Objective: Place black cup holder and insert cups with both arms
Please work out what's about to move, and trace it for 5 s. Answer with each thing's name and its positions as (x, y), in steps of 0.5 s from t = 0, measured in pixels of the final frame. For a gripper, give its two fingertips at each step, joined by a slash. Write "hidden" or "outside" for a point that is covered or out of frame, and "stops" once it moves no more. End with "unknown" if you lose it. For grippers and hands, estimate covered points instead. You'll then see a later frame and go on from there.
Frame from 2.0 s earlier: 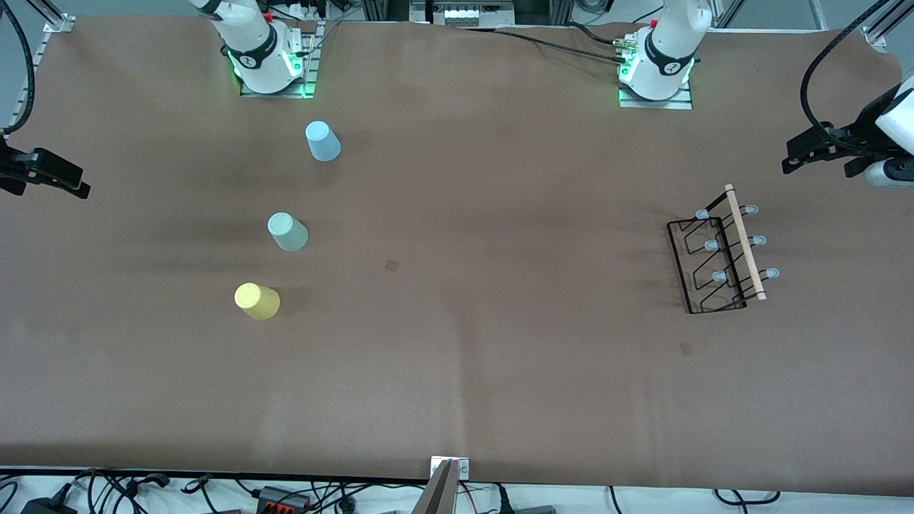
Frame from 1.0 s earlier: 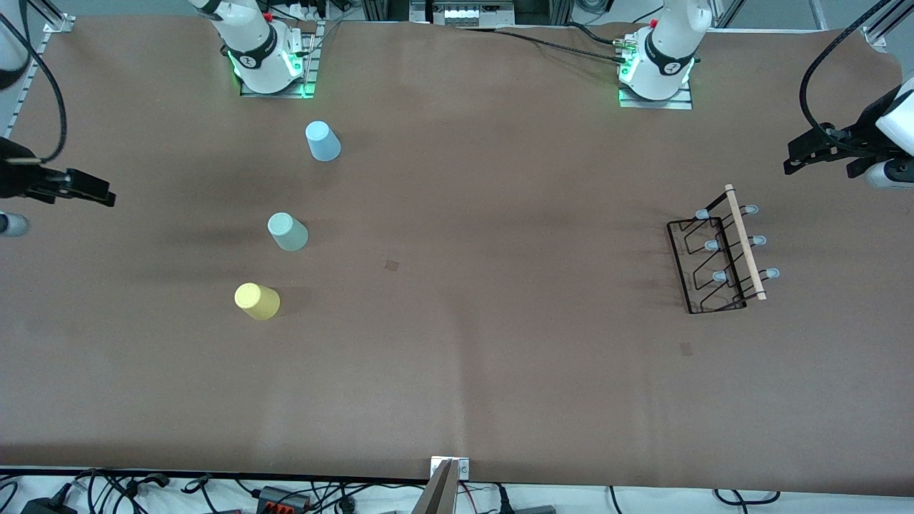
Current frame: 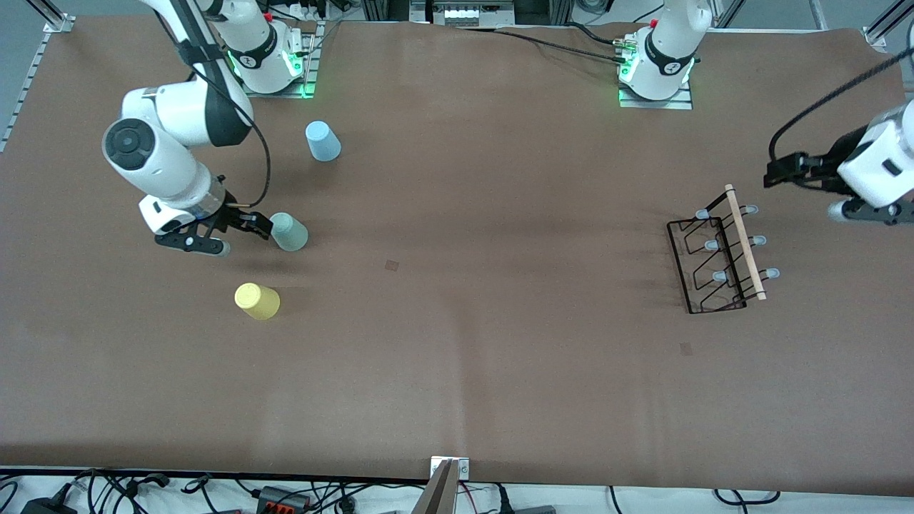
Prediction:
black wire cup holder with wooden handle: (718, 256) (718, 256) (718, 256) (718, 256) (719, 256) (715, 257) (650, 246) (521, 224) (473, 228) stops
robot's left gripper: (767, 183)/(821, 186) (751, 227)/(800, 227) (735, 238)/(779, 238) (728, 235)/(757, 235) (731, 234)/(744, 234) (739, 236)/(747, 236) (646, 216)/(654, 217) (513, 194)/(521, 194) (473, 202)/(480, 202) stops
robot's right gripper: (226, 229)/(264, 236) (258, 233)/(293, 243) (259, 227)/(293, 237) (262, 223)/(296, 233) (265, 222)/(298, 233) (266, 223)/(299, 233) stops

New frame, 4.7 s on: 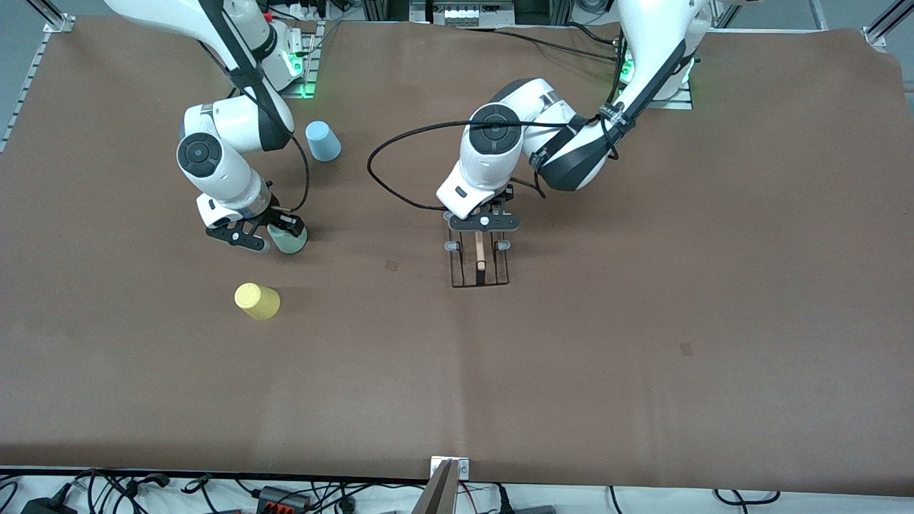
pale green cup: (287, 231) (289, 215) (292, 199) (350, 181) (427, 177) (451, 180) (447, 194) stops
robot's left gripper: (471, 205)/(478, 205) (467, 212)/(488, 213) (521, 228)/(568, 221) (662, 248)/(715, 248) (758, 223)/(815, 232) (791, 178)/(852, 187) (787, 177)/(846, 186) stops
robot's right gripper: (271, 226)/(295, 233) (271, 226)/(295, 234) (249, 203)/(275, 212) (333, 161)/(358, 174) (421, 167)/(443, 182) (440, 167)/(461, 183) (423, 171)/(454, 193) (281, 221)/(321, 235) (224, 279)/(265, 280) (224, 296)/(264, 293) (232, 298)/(270, 295)

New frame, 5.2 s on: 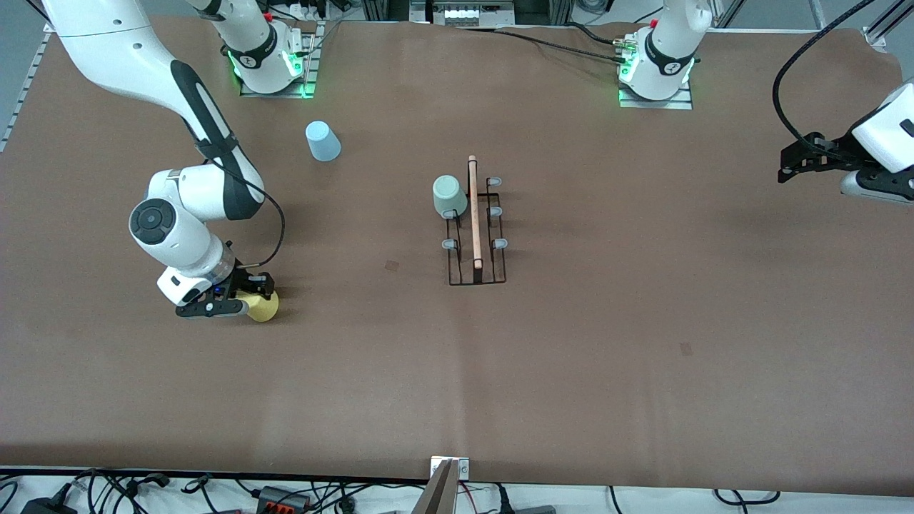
yellow cup: (257, 303) (262, 294) (370, 252) (414, 244) (446, 243) (453, 245) stops
robot's right gripper: (239, 298)/(267, 296) (240, 289)/(268, 287) (352, 235)/(380, 244) (415, 235)/(441, 248) (433, 230)/(460, 241) (431, 230)/(467, 246) (270, 231)/(313, 249) (69, 204)/(123, 216) (20, 180)/(78, 187) (28, 184)/(87, 186) (40, 192)/(97, 194)

